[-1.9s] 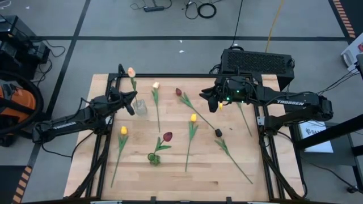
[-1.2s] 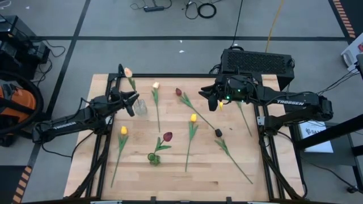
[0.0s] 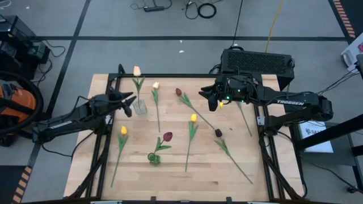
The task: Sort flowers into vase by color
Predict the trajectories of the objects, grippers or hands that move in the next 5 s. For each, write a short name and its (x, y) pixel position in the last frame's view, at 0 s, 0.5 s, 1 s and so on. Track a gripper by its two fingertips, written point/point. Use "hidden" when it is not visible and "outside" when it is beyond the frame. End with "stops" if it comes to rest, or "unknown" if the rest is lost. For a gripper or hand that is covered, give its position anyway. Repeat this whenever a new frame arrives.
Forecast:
black tulip: (240, 109) (240, 109) (240, 109) (240, 109) (239, 109) (238, 109) (236, 108) (229, 99) (208, 87) (192, 87) (183, 90)
robot's left gripper: (133, 93)/(136, 97) (134, 90)/(136, 95) (136, 92)/(138, 97) (138, 93)/(140, 97) (139, 93)/(140, 97) (139, 93)/(140, 98) (139, 93)/(141, 98) (139, 93)/(140, 97) (144, 91)/(145, 96) (158, 92)/(158, 97) (171, 92)/(171, 98)
robot's right gripper: (198, 92)/(200, 89) (206, 90)/(208, 89) (217, 86)/(220, 85) (230, 96)/(233, 95) (232, 100)/(241, 98) (234, 105)/(241, 103) (234, 104)/(234, 104) (227, 93)/(227, 93) (207, 79)/(207, 79) (190, 87)/(190, 87) (177, 93)/(177, 93)

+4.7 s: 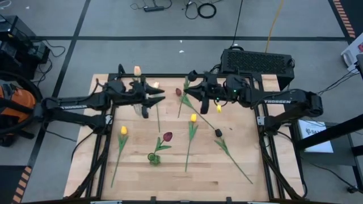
black tulip: (187, 90) (179, 90) (175, 91) (174, 91) (173, 93) (171, 94) (165, 91) (152, 88) (146, 93) (144, 108) (142, 124)
robot's left gripper: (165, 92)/(165, 97) (171, 94)/(171, 100) (173, 93)/(173, 99) (176, 93)/(176, 99) (176, 95)/(176, 98) (176, 97)/(176, 98) (173, 94)/(173, 95) (155, 89)/(155, 89) (150, 94)/(150, 95) (147, 104)/(147, 105) (145, 124)/(145, 125)
robot's right gripper: (184, 90)/(184, 90) (173, 92)/(173, 92) (172, 91)/(172, 91) (172, 91)/(172, 91) (169, 94)/(169, 94) (169, 94)/(169, 94) (171, 95)/(172, 89) (194, 95)/(197, 91) (198, 121)/(200, 119) (214, 123)/(215, 121) (217, 129)/(217, 127)

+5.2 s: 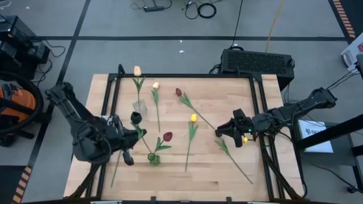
black tulip: (141, 130) (145, 138) (145, 139) (146, 140) (147, 141) (148, 142) (151, 144) (155, 144) stops
robot's left gripper: (146, 131)/(146, 131) (150, 138)/(150, 139) (150, 140)/(150, 141) (151, 141)/(151, 141) (151, 141)/(151, 143) (152, 143)/(152, 145) (152, 143)/(154, 149) (151, 144)/(153, 150) (142, 134)/(143, 139) (129, 134)/(132, 136) (120, 137)/(124, 137)

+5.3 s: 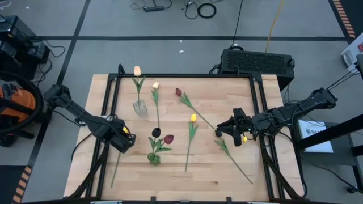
yellow tulip: (120, 152) (120, 152) (120, 152) (123, 151) (129, 129) (125, 96) (114, 78) (125, 81) (140, 81) (139, 81) (135, 81)
robot's left gripper: (120, 138)/(125, 139) (113, 144)/(123, 145) (117, 146)/(126, 147) (124, 145)/(124, 145) (132, 128)/(132, 128) (129, 97)/(129, 97) (115, 78)/(115, 78) (128, 83)/(128, 83) (143, 82)/(143, 82) (134, 80)/(134, 80) (135, 82)/(135, 82)
robot's right gripper: (217, 129)/(217, 127) (217, 129)/(217, 127) (217, 129)/(217, 127) (217, 129)/(217, 126) (222, 128)/(223, 127) (219, 127)/(219, 127) (211, 123)/(211, 122) (210, 114)/(210, 114) (208, 111)/(208, 111) stops

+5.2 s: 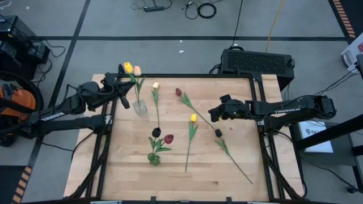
yellow tulip: (133, 81) (135, 84) (137, 86) (137, 88) stops
black tulip: (230, 153) (230, 153) (230, 153) (230, 153) (230, 153) (230, 153) (230, 153) (230, 153) (230, 153) (229, 154) (220, 157)
robot's left gripper: (135, 82)/(135, 82) (139, 89)/(139, 89) (137, 89)/(138, 90) (135, 88)/(138, 92) (130, 88)/(135, 94) (129, 97)/(133, 101) (131, 102)/(135, 106) stops
robot's right gripper: (208, 111)/(208, 111) (208, 111)/(208, 111) (208, 111)/(208, 111) (208, 111)/(208, 111) (208, 111)/(208, 111) (208, 110)/(209, 110) (214, 117)/(214, 117) (223, 133)/(224, 133) (223, 147)/(228, 142) (220, 152)/(226, 145) (218, 152)/(218, 152)

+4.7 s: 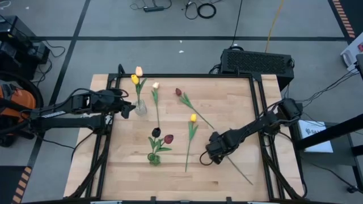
black tulip: (229, 155) (214, 158) (194, 155) (174, 152) (158, 150) (156, 150) (153, 151) (152, 151) (152, 150) (154, 150) (157, 150)
robot's right gripper: (220, 153)/(223, 148) (208, 153)/(208, 153) (180, 153)/(180, 153) (156, 151)/(156, 151) (153, 145)/(153, 145) (152, 142)/(152, 142) (152, 148)/(152, 148) (148, 149)/(148, 149) (147, 151)/(149, 146) (149, 152)/(151, 145) (160, 156)/(162, 148)

